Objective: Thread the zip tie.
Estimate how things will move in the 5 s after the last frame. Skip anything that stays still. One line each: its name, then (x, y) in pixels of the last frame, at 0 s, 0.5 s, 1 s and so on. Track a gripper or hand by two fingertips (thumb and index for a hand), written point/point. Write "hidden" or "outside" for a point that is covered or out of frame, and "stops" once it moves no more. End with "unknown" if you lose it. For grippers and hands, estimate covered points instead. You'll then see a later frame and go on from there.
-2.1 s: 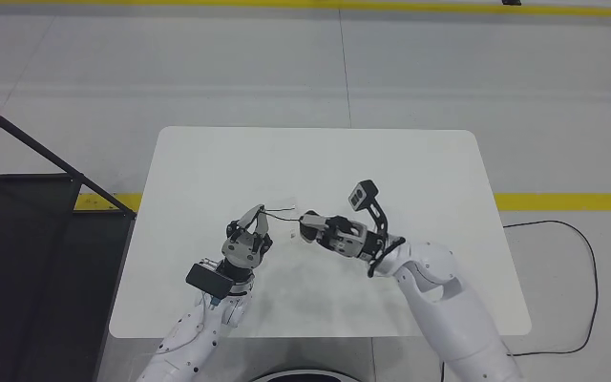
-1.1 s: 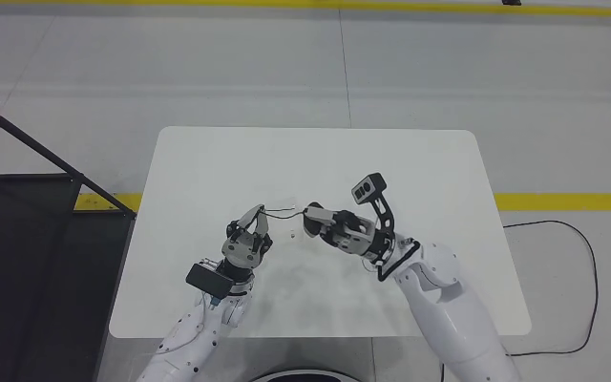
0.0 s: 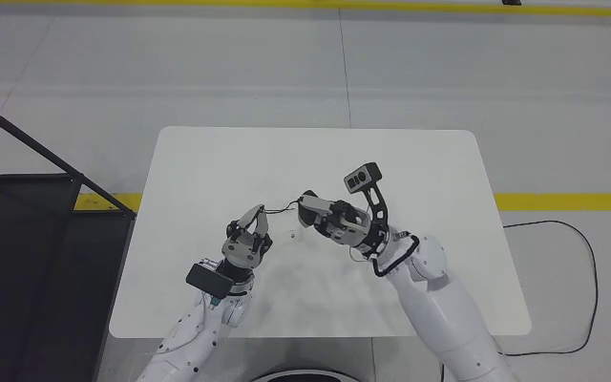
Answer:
black zip tie: (284, 209) (283, 205) (272, 186) (266, 198) (283, 227) (287, 225) (288, 215) (288, 214) stops
hand on the right: (299, 200)/(302, 199) (294, 197)/(297, 196) (296, 188)/(299, 187) (292, 199)/(295, 198) (311, 226)/(314, 225) (315, 225)/(317, 223) (314, 216)/(317, 215) stops
robot's right gripper: (300, 198)/(299, 199) (295, 195)/(295, 196) (298, 185)/(297, 186) (293, 197)/(293, 197) (313, 230)/(313, 230) (312, 219)/(312, 219) (314, 214)/(314, 214) stops

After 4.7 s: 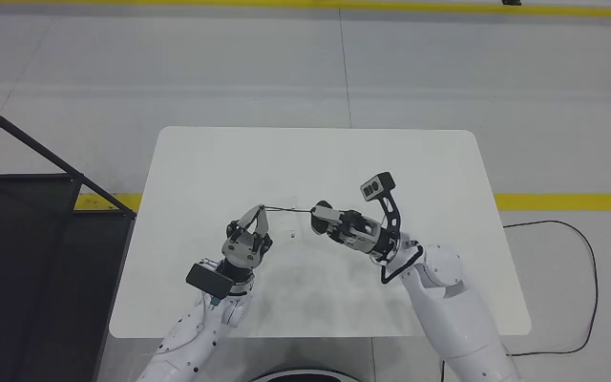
hand on the right: (312, 211)/(315, 210) (312, 212)/(315, 211) (312, 213)/(315, 212) (311, 210)/(314, 209) (308, 210)/(310, 209) (304, 211)/(306, 210) (301, 209)/(303, 208) (304, 204)/(307, 203) stops
robot's right gripper: (312, 209)/(312, 209) (315, 215)/(315, 215) (313, 211)/(313, 211) (311, 209)/(311, 209) (308, 207)/(308, 207) (304, 210)/(303, 210) (299, 209)/(299, 209) (304, 203)/(304, 203) (303, 201)/(303, 201) (302, 201)/(301, 201) (308, 196)/(308, 196)

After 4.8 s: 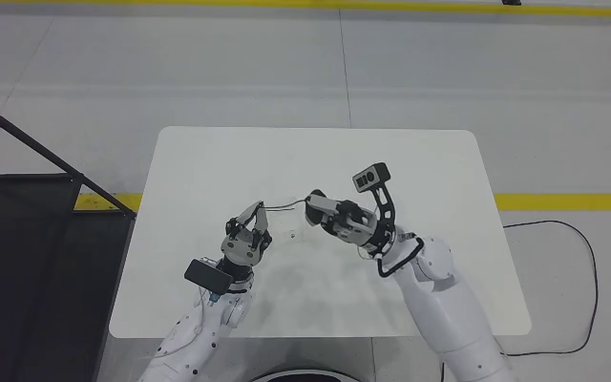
black zip tie: (284, 205) (281, 205) (277, 204) (274, 211) (272, 215) (272, 206) (276, 201) (284, 209) (293, 213) (301, 217) (303, 216)
hand on the left: (262, 208)/(262, 202) (261, 207)/(260, 201) (260, 206)/(259, 200) (260, 205)/(259, 200) (260, 206)/(260, 200) (260, 207)/(260, 202) (261, 207)/(261, 202) (266, 208)/(266, 202) (276, 211)/(275, 206) (288, 215)/(287, 210) (295, 217)/(295, 212)
hand on the right: (306, 200)/(309, 199) (300, 204)/(302, 203) (293, 207)/(295, 206) (288, 213)/(291, 212) (285, 215)/(288, 214) (289, 203)/(292, 203) (293, 197)/(296, 197) (302, 202)/(305, 202) (309, 203)/(312, 202) (317, 207)/(319, 206) (322, 209)/(324, 209)
robot's left gripper: (260, 203)/(260, 203) (260, 203)/(260, 203) (258, 201)/(259, 201) (257, 200)/(258, 200) (258, 201)/(259, 201) (258, 202)/(258, 203) (258, 202)/(259, 202) (264, 202)/(265, 203) (275, 206)/(275, 207) (288, 210)/(288, 211) (295, 212)/(296, 212)
robot's right gripper: (307, 198)/(306, 198) (305, 196)/(304, 197) (293, 205)/(292, 205) (286, 218)/(285, 218) (286, 213)/(286, 213) (288, 202)/(288, 202) (293, 195)/(293, 195) (301, 202)/(301, 203) (310, 201)/(310, 201) (316, 208)/(315, 208) (324, 209)/(323, 209)

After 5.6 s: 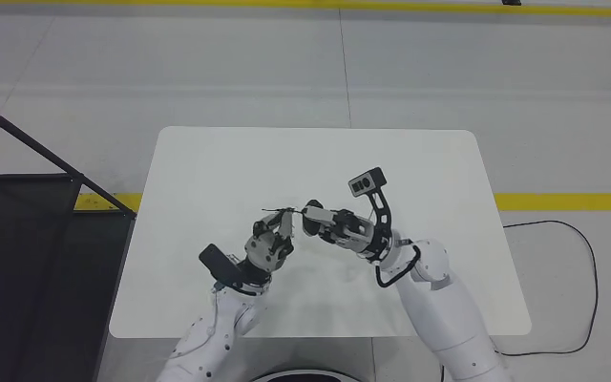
black zip tie: (291, 211) (282, 217) (280, 214) (283, 212) (285, 211) (284, 216) (281, 218) (280, 218) (282, 216) (288, 218) (292, 219)
hand on the left: (288, 213)/(290, 209) (271, 209)/(276, 204) (268, 208)/(274, 204) (271, 212)/(274, 207) (274, 215)/(274, 209) (268, 211)/(270, 205) (264, 207)/(266, 202) (261, 206)/(263, 200) (262, 206)/(264, 199) (268, 206)/(271, 200) (273, 208)/(276, 202)
hand on the right: (303, 211)/(305, 210) (298, 218)/(301, 217) (293, 211)/(296, 210) (300, 207)/(303, 206) (306, 203)/(309, 202) (309, 210)/(306, 212) (310, 209)/(302, 213) (305, 212)/(299, 216) (300, 219)/(296, 220) stops
robot's left gripper: (288, 207)/(288, 208) (272, 203)/(272, 204) (269, 203)/(270, 204) (268, 208)/(269, 208) (272, 211)/(273, 212) (266, 207)/(267, 207) (262, 203)/(263, 203) (259, 200)/(260, 201) (260, 199)/(260, 200) (267, 201)/(268, 201) (272, 203)/(272, 203)
robot's right gripper: (303, 209)/(303, 210) (298, 216)/(298, 216) (294, 209)/(294, 210) (304, 197)/(304, 197) (307, 202)/(306, 202) (312, 206)/(302, 211) (311, 206)/(300, 212) (308, 210)/(299, 214) (302, 215)/(295, 218) (300, 222)/(294, 223) (297, 220)/(296, 220)

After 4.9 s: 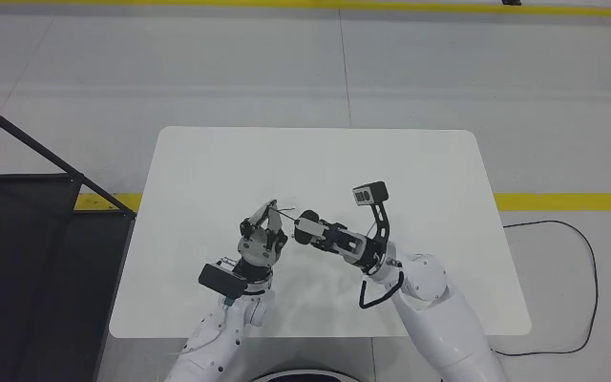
black zip tie: (291, 219) (296, 219) (297, 217) (302, 215) (305, 228) (305, 233) (305, 231) (305, 231) (307, 238) (306, 236) (305, 233)
hand on the left: (272, 207)/(275, 202) (278, 213)/(279, 206) (277, 214)/(277, 208) (281, 219)/(279, 213) (275, 214)/(274, 208) (280, 218)/(280, 211) stops
hand on the right: (296, 223)/(297, 223) (298, 221)/(300, 220) (301, 218)/(303, 217) (308, 221)/(310, 220) (312, 233)/(314, 231) (311, 237)/(313, 235) (310, 235)/(312, 233) (310, 234)/(312, 232) (313, 241)/(315, 239) (312, 238)/(314, 237) (311, 236)/(313, 234)
robot's left gripper: (271, 202)/(272, 203) (277, 210)/(278, 210) (275, 212)/(275, 212) (278, 219)/(279, 219) (272, 212)/(273, 212) (277, 216)/(278, 216) (280, 217)/(280, 218) (280, 218)/(281, 219) (277, 215)/(278, 215) stops
robot's right gripper: (296, 221)/(296, 221) (298, 219)/(298, 219) (301, 215)/(301, 215) (308, 218)/(308, 218) (312, 231)/(312, 231) (311, 235)/(311, 235) (310, 233)/(310, 233) (308, 231)/(308, 231) (313, 239)/(313, 239) (314, 246)/(313, 246) (308, 236)/(308, 236)

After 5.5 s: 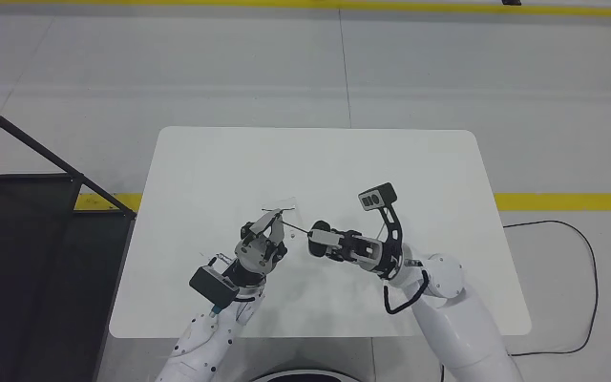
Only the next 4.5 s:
black zip tie: (304, 231) (302, 230) (300, 228) (299, 226) (299, 226) (302, 226) (306, 226) (306, 226) (306, 222) (320, 237)
hand on the right: (309, 234)/(311, 232) (307, 232)/(309, 230) (304, 230)/(307, 229) (302, 228)/(305, 227) (301, 228)/(304, 227) (305, 228)/(307, 227) (309, 228)/(311, 227) (309, 228)/(311, 227) (312, 226)/(314, 225) (326, 241)/(328, 239)
robot's right gripper: (309, 233)/(309, 233) (307, 233)/(307, 233) (305, 231)/(304, 232) (301, 227)/(301, 227) (301, 228)/(300, 228) (306, 226)/(305, 226) (309, 227)/(309, 227) (309, 226)/(309, 226) (313, 225)/(312, 224) (326, 239)/(325, 238)

